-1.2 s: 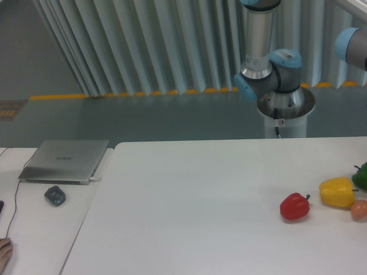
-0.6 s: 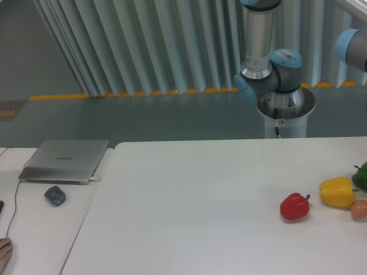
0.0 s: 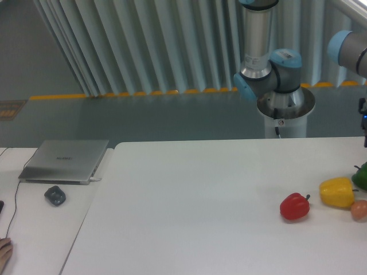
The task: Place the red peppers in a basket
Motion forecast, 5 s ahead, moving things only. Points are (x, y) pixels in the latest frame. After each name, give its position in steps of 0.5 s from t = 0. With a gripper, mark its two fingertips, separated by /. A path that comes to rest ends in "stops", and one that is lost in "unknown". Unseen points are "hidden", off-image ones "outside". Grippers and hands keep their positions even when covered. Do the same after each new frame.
red bell pepper: (295, 207) (295, 207) (295, 207) (295, 207) (295, 207) (295, 207) (296, 206) (299, 203) (300, 202) hidden hidden
gripper: outside (349, 173)/(334, 151) (320, 175)/(305, 153) (310, 193)/(293, 171) (302, 205)/(285, 184) (307, 211)/(289, 189) (307, 216)/(290, 195) (303, 214)/(294, 202) (319, 194)/(310, 185) outside outside

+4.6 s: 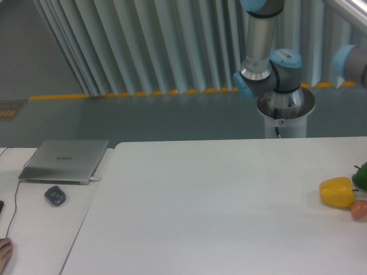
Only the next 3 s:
gripper: outside outside outside outside outside outside/(358, 152) (353, 176)/(345, 153)

